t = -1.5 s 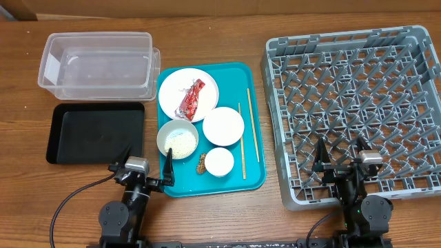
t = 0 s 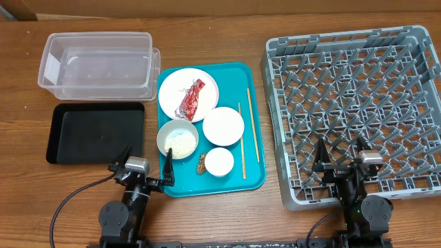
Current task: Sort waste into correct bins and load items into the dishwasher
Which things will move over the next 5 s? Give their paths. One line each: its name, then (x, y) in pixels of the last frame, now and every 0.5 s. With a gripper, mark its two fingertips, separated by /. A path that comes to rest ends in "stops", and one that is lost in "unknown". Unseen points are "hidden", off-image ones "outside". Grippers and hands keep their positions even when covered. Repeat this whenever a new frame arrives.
robot's left gripper: (134, 143)/(170, 149) (134, 143)/(170, 149) (132, 143)/(169, 148) (132, 143)/(168, 148) (130, 142)/(166, 146) (133, 127)/(170, 129) (135, 126)/(171, 126) (141, 93)/(174, 94) (171, 88)/(198, 90) (176, 105)/(197, 107) (186, 104)/(186, 104)
robot's right gripper: (321, 139)/(358, 138) (321, 139)/(358, 138) (321, 139)/(358, 138) (321, 139)/(357, 138) (325, 137)/(360, 137) (328, 133)/(364, 135) (323, 125)/(360, 133) (315, 131)/(350, 138) stops

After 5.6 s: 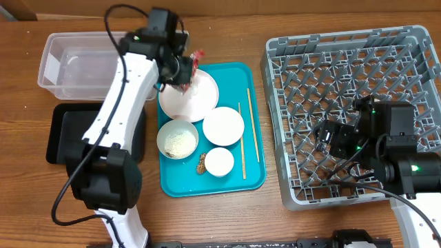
red wrapper: (190, 71) (141, 39) (131, 51) (136, 69) stops
robot's left gripper: (180, 75)/(180, 75) (131, 51)/(131, 51) (116, 51)/(134, 48) (147, 57)/(170, 56) (174, 79)/(197, 82) (185, 93)/(186, 93) (173, 68)/(173, 68) (113, 56)/(113, 56) (103, 69)/(130, 64) (98, 102)/(134, 94) (112, 126)/(147, 116)

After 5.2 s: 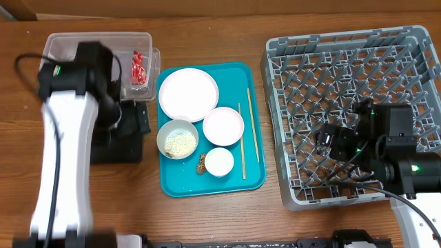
white cup: (219, 162) (219, 162) (219, 162) (219, 162) (218, 158) (232, 116) (249, 88) (268, 89) (276, 95) stops
brown food scrap: (203, 164) (203, 164) (203, 164) (203, 164) (203, 164) (211, 167) (216, 169) stops
robot's left gripper: (110, 142)/(148, 132) (131, 132)/(166, 126) (183, 148)/(211, 152) (195, 153)/(214, 157) (203, 157)/(207, 158) (212, 151)/(212, 151) (238, 80)/(239, 80) (251, 88)/(251, 88) (262, 96)/(262, 96) stops
robot's right gripper: (315, 135)/(350, 143) (315, 133)/(350, 141) (314, 134)/(349, 142) (314, 137)/(349, 145) (314, 137)/(349, 145) (327, 134)/(364, 145) (296, 104)/(323, 99) (281, 115)/(294, 92) (282, 114)/(287, 89) (284, 111)/(287, 94) (284, 111)/(287, 94)

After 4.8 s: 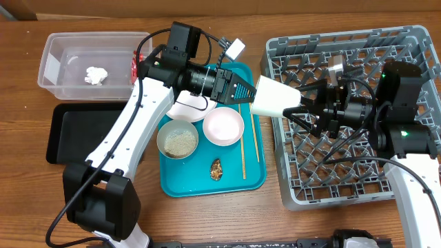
white cup: (275, 97) (278, 99) (280, 100) (281, 100) (281, 101) (283, 107) (327, 106) (387, 126) (405, 150) (403, 153) (404, 154)
robot's left gripper: (262, 97)/(262, 97) (262, 96)/(262, 96) (267, 100)/(267, 100) (267, 98)/(267, 98) (267, 98)/(267, 98) (251, 104)/(260, 103) (177, 111)/(193, 109) (144, 110)/(162, 106) (143, 110)/(162, 106) (142, 110)/(163, 106) (146, 110)/(169, 106)
robot's right gripper: (284, 111)/(287, 94) (284, 112)/(287, 94) (283, 114)/(287, 91) (283, 115)/(287, 94) (283, 113)/(286, 96) (282, 116)/(288, 105) (315, 117)/(335, 118) (407, 121)/(428, 138) (399, 139)/(423, 163) (389, 131)/(415, 160) (359, 113)/(383, 133)

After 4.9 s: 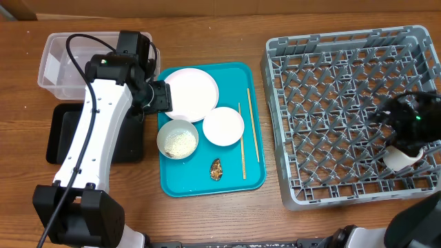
pale pink bowl: (223, 126) (223, 126) (223, 126) (224, 127) (237, 117) (282, 60) (344, 63) (406, 66) (424, 65) hidden hidden
robot's right gripper: (366, 118)/(390, 140) (274, 88)/(302, 88) (233, 122)/(254, 120) (243, 128)/(248, 128) (247, 121)/(247, 121) (325, 47)/(326, 47) outside outside (418, 82)/(418, 82) (379, 102)/(385, 105) (363, 108)/(373, 112)

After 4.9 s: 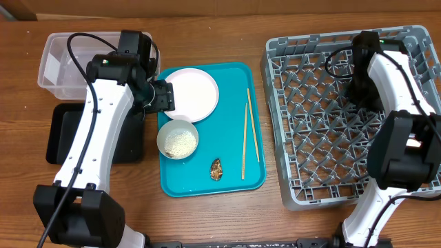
grey bowl of rice: (178, 139) (178, 139) (178, 139) (178, 139) (178, 139) (178, 139) (178, 139) (178, 139) (179, 140) (179, 135) (163, 129)
robot's left gripper: (145, 109)/(171, 105) (145, 111)/(172, 106) (163, 118)/(192, 117) (170, 131)/(198, 130) (175, 136)/(202, 135) (178, 132)/(205, 132) (178, 132)/(205, 132) (185, 138)/(211, 139) (199, 146)/(207, 146) (199, 142)/(199, 142) (191, 134)/(191, 134)
robot's right gripper: (366, 108)/(376, 112) (346, 86)/(379, 101) (321, 104)/(353, 117) (334, 115)/(369, 130) (338, 131)/(374, 147) stops

